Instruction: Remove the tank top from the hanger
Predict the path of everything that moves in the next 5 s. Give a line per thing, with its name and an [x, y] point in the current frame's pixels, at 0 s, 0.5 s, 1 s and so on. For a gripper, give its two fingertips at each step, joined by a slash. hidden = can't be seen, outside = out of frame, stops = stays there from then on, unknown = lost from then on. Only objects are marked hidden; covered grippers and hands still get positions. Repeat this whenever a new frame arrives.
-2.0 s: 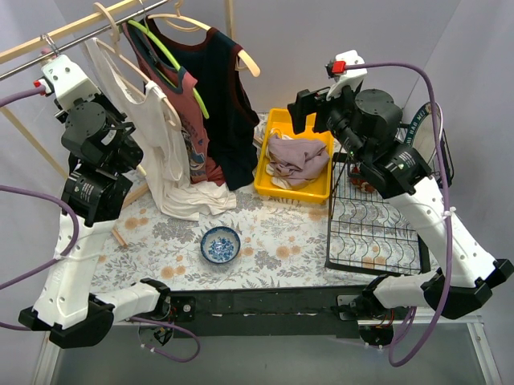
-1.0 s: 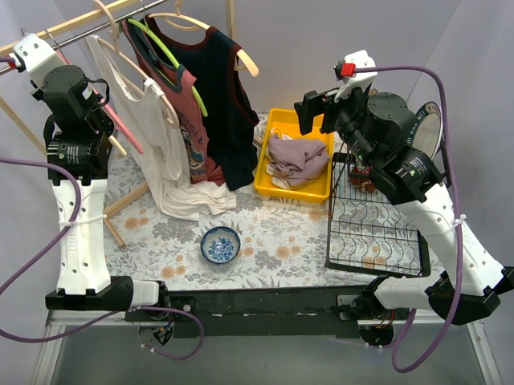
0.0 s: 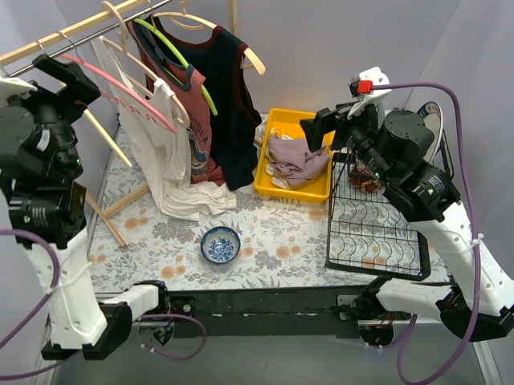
beige hanger: [141, 70] [139, 71] [141, 71] [138, 71] [140, 71] [147, 69] [146, 67] [144, 70] [141, 77] [133, 90] [127, 107]
pink hanger: [120, 94] [103, 103] [81, 74] [98, 108] [96, 108] [92, 108] [90, 108] [99, 107] stops
robot's left gripper: [38, 88]/[74, 61] [108, 67]/[137, 51] [126, 76]/[148, 59] [135, 77]/[152, 60] [146, 73]/[155, 61] [150, 70]/[153, 66] [147, 60]/[150, 56] [145, 63]/[148, 59] [142, 73]/[144, 69] [132, 85]/[134, 82] [129, 111]/[131, 108]
robot's right gripper: [300, 120]/[334, 106] [289, 152]/[319, 138] [291, 153]/[320, 138] [292, 155]/[320, 140] [300, 157]/[329, 140] [303, 157]/[333, 140] [303, 157]/[332, 140] [301, 158]/[329, 141] [291, 157]/[317, 138] [269, 153]/[289, 130] [235, 136]/[255, 110]

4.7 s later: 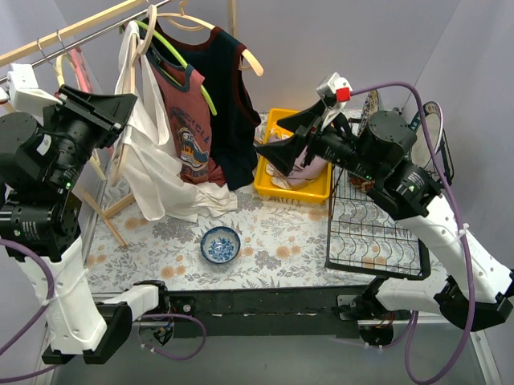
white tank top: [161, 152] [159, 161] [159, 170] [166, 178] [178, 183] [191, 176] [197, 180] [203, 193] [193, 205] [195, 219] [238, 214]
beige hanger: [128, 98] [126, 116] [127, 134] [139, 151] [154, 165] [170, 165] [180, 159] [174, 140] [135, 106] [88, 78] [72, 80]
robot's left gripper: [130, 97]/[132, 94] [126, 116]/[128, 114] [124, 136]/[126, 135] [134, 160]/[136, 159] [146, 176]/[148, 176] [154, 187]/[156, 187] [167, 186]/[168, 187] [163, 180]/[164, 181] [125, 118]/[126, 118] [98, 92]/[100, 90] [75, 74]/[78, 72]
robot's right gripper: [255, 145]/[276, 121] [206, 139]/[227, 113] [180, 118]/[207, 96] [165, 108]/[191, 92] [199, 81]/[199, 81] [229, 46]/[229, 46] [230, 48]/[230, 48] [232, 79]/[232, 79] [215, 142]/[215, 142] [234, 193]/[234, 193] [259, 141]/[259, 141]

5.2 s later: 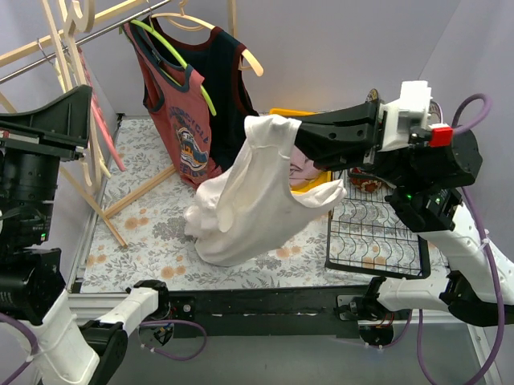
white tank top: [255, 197] [261, 157] [287, 152] [284, 172] [283, 189] [284, 192] [284, 192] [284, 192] [285, 179] [287, 138] [292, 142]
beige hanger: [78, 87] [88, 100] [102, 107] [96, 112] [90, 120] [90, 120] [89, 121] [88, 122] [83, 125] [76, 126] [71, 125]
robot's left gripper: [82, 83]/[84, 81] [91, 117]/[93, 117] [104, 121]/[105, 121] [93, 129]/[95, 130] [92, 138]/[94, 138] [91, 140]/[93, 140] [92, 140]/[94, 141] [90, 141]/[91, 141] [87, 143]/[88, 143] [79, 149]/[80, 150] [75, 147]/[76, 148]
robot's right gripper: [273, 118]/[273, 118] [294, 9]/[294, 9] outside [310, 29]/[310, 29] [290, 118]/[305, 111] [272, 160]/[297, 153] [264, 204]/[292, 201] [269, 216]/[289, 214] [284, 189]/[284, 189] [302, 112]/[302, 112] [290, 135]/[290, 135]

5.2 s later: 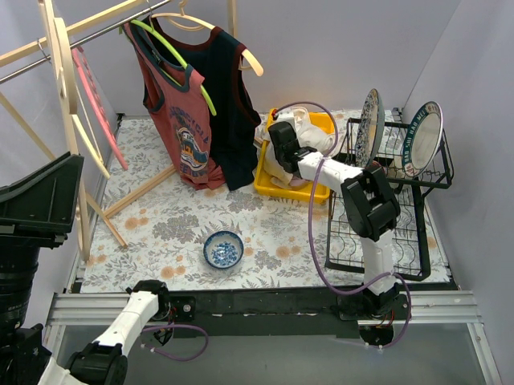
beige hanger: [69, 124] [68, 121] [68, 118] [76, 116] [102, 113] [119, 117] [116, 109] [121, 90] [110, 84] stops
pink hanger: [96, 107] [96, 107] [96, 107] [96, 107] [96, 107] [96, 107] [96, 107] [96, 107] [96, 107] [96, 105] [94, 95]
robot's left gripper: [73, 147]/[74, 148] [70, 142]/[72, 142] [73, 140]/[74, 140] [75, 138]/[76, 139] [107, 131]/[107, 130] [128, 131]/[127, 128] [114, 109]/[112, 106] [125, 91]/[124, 87] [116, 77]/[115, 73] [115, 76]/[114, 72] [120, 84]/[119, 79]
robot's right gripper: [286, 148]/[286, 148] [280, 162]/[291, 161] [289, 135]/[300, 134] [300, 158]/[306, 157] [292, 143]/[316, 140] [299, 129]/[330, 126] [305, 129]/[338, 126] [306, 131]/[339, 127] [309, 141]/[341, 136] [311, 141]/[344, 136] [317, 147]/[349, 142]

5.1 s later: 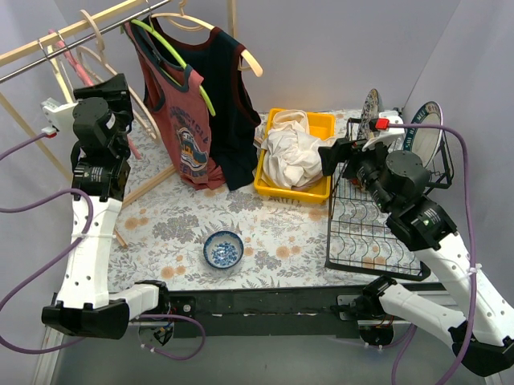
beige hanger: [112, 82] [123, 83] [113, 83] [112, 83] [113, 83] [116, 83] [119, 80] [113, 83] [107, 88] [107, 89] [113, 85]
red printed tank top: [181, 115] [181, 115] [181, 115] [181, 115] [181, 115] [181, 115] [177, 111] [177, 111] [173, 113] [171, 115] [171, 119]
green hanger: [173, 61] [173, 61] [173, 61] [173, 61] [173, 61] [174, 60] [172, 56] [173, 56] [167, 62] [165, 66] [162, 73]
pink hanger: [93, 93] [98, 106] [93, 107] [94, 107] [94, 106] [97, 105] [105, 102] [99, 106] [94, 108] [94, 110] [100, 108]
robot's left gripper: [121, 88]/[118, 75] [84, 70]/[91, 40] [154, 72]/[179, 58] [173, 68]/[196, 53] [181, 63]/[191, 55] [174, 53]/[180, 48] [178, 46]/[179, 45] [179, 42]/[180, 41] [176, 45]/[177, 44] [167, 48]/[167, 47] [163, 58]/[164, 57]
robot's right gripper: [320, 146]/[352, 141] [317, 153]/[349, 147] [297, 161]/[325, 152] [277, 174]/[303, 161] [275, 175]/[302, 162] [275, 175]/[302, 162] [275, 175]/[302, 161] [276, 176]/[303, 162] [275, 178]/[301, 163] stops

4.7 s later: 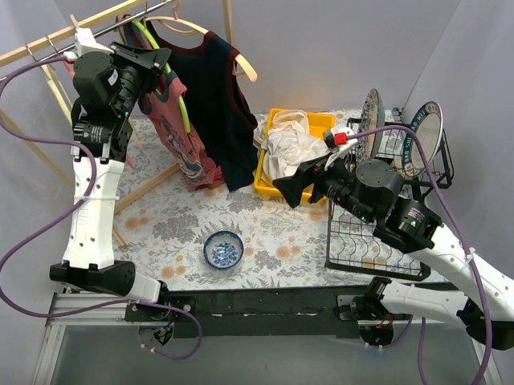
beige hanger: [108, 88] [116, 83] stops
red printed tank top: [171, 116] [170, 121] [174, 132] [178, 144] [187, 158] [189, 160] [193, 161] [197, 158] [200, 154] [201, 152] [203, 150]
green hanger: [165, 67] [160, 77] [161, 97] [160, 121] [169, 144] [175, 146] [181, 148] [184, 146] [185, 139] [185, 134] [190, 136]
pink hanger: [96, 110] [103, 106] stops
robot's left gripper: [167, 50]/[167, 49] [162, 59]/[163, 58] [170, 77]/[171, 76] [170, 108]/[171, 107] [182, 137]/[182, 137] [188, 144]/[188, 144] [192, 149]/[193, 149] [194, 150]/[195, 150] [196, 144]/[196, 144] [195, 141]/[195, 141] [197, 146]/[197, 146]
robot's right gripper: [273, 180]/[299, 164] [271, 182]/[297, 166] [269, 182]/[294, 165] [257, 160]/[281, 142] [224, 131]/[250, 113] [199, 94]/[227, 81] [204, 77]/[205, 77] [223, 57]/[223, 56] [235, 46]/[235, 46] [234, 49]/[234, 49] [237, 50]/[244, 48]

